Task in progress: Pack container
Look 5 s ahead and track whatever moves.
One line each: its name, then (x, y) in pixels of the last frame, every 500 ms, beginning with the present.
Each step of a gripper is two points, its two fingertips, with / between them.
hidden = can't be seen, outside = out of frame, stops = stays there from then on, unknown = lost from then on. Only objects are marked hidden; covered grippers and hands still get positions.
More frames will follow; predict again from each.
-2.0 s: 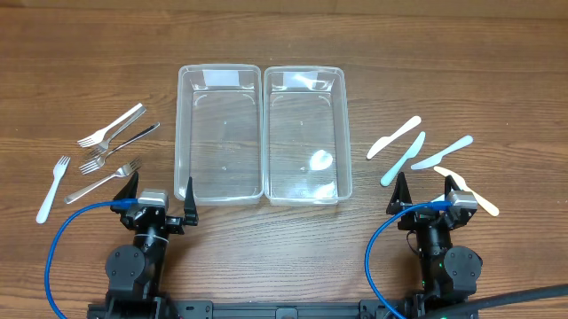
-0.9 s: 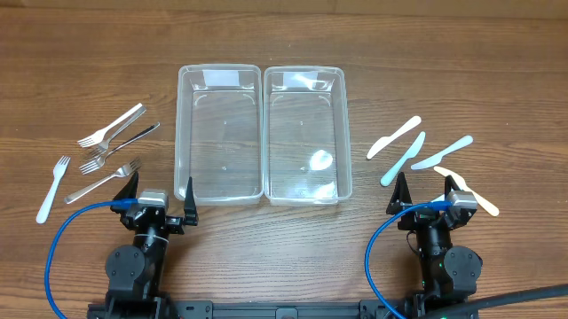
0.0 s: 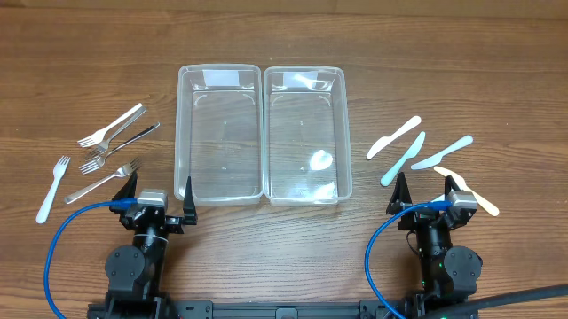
robot's left gripper: (138, 174)/(188, 179) (129, 179)/(180, 181) (120, 168)/(173, 165) (127, 165)/(179, 163) (124, 166)/(176, 163) stops
robot's right gripper: (401, 175)/(446, 177) (416, 175)/(461, 185) (428, 151)/(472, 176) (457, 154)/(485, 196) (426, 174)/(447, 213) (411, 179)/(427, 217) (411, 189)/(428, 227) (411, 191)/(428, 228) (414, 197)/(428, 229) (418, 208)/(428, 228) (422, 217)/(426, 225)

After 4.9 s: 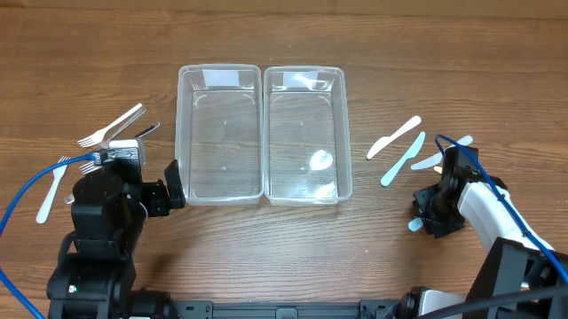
pale blue plastic knife: (435, 210) (435, 209) (436, 205) (419, 182) (351, 124) (313, 132) (311, 140) stops
robot's right gripper: (421, 216)/(426, 226) (422, 217)/(426, 224) (424, 211)/(427, 215) (420, 186)/(423, 189) (354, 126)/(359, 126) (314, 150)/(320, 149) (325, 107)/(355, 109) (402, 116)/(430, 144) (384, 151)/(409, 177) (382, 166)/(405, 190) (388, 168)/(410, 190)

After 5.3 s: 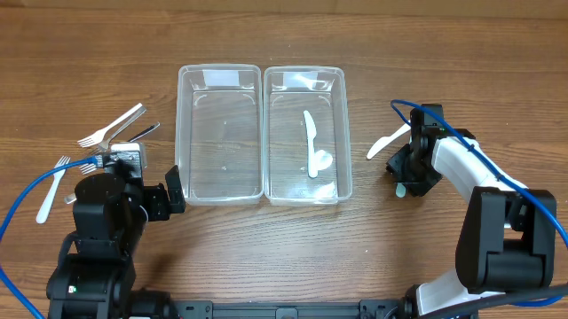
light teal plastic knife: (406, 164) (408, 164) (409, 163) (394, 157) (355, 143) (316, 130) (301, 130) (293, 134) stops
robot's right gripper: (396, 176)/(408, 187) (400, 179)/(406, 185) (402, 180)/(405, 183) (403, 150)/(407, 153) (334, 111)/(339, 111) (312, 140)/(319, 140) (308, 80)/(350, 88) (429, 67)/(457, 100) (406, 96)/(432, 125) (397, 116)/(422, 144) (402, 122)/(419, 141)

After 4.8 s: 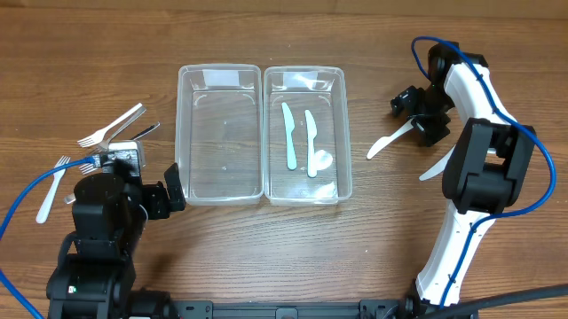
white plastic knife: (393, 137) (396, 140) (396, 140) (355, 138) (315, 136) (304, 163) (299, 156) stops
robot's right gripper: (398, 117)/(421, 144) (408, 130)/(412, 133) (408, 129)/(411, 132) (394, 85)/(398, 88) (316, 107)/(321, 108) (303, 137)/(320, 138) (325, 75)/(351, 83) (509, 49)/(535, 91) (448, 118)/(473, 149) (441, 128)/(465, 158) (441, 127)/(465, 157)

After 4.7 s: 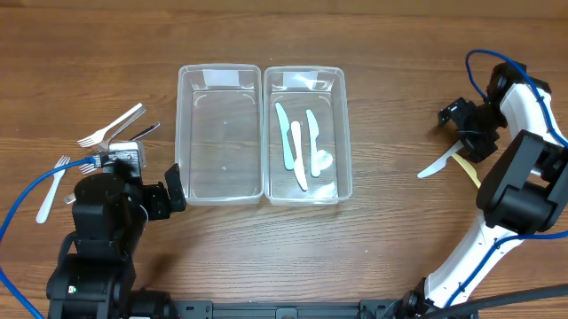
grey-blue plastic knife: (445, 157) (445, 156) (445, 156) (443, 155) (442, 154) (436, 125) (355, 131) (300, 157) (299, 166) stops
robot's right gripper: (442, 126)/(466, 156) (440, 127)/(465, 157) (448, 137)/(460, 151) (451, 141)/(457, 148) (452, 142)/(455, 146) (459, 123)/(463, 127) (334, 88)/(340, 88) (291, 140)/(303, 139) (301, 110)/(317, 110) (501, 76)/(502, 129) (519, 144)/(496, 179)

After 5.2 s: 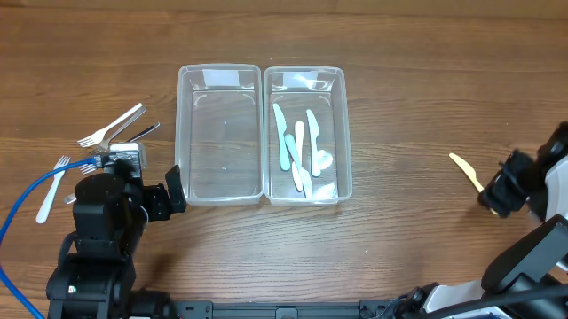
yellow plastic knife: (475, 183) (475, 183) (475, 183) (475, 183) (472, 185) (467, 188) (466, 189) (462, 187) (415, 108) (328, 140) (318, 162)
robot's right gripper: (502, 175)/(481, 202) (496, 190)/(477, 215) (493, 190)/(475, 214) (489, 195)/(472, 217) (488, 196)/(476, 212) (483, 200)/(479, 205) (482, 200)/(479, 205) (484, 190)/(484, 196) (429, 82)/(434, 87) (326, 107)/(332, 107) (304, 121)/(339, 118)

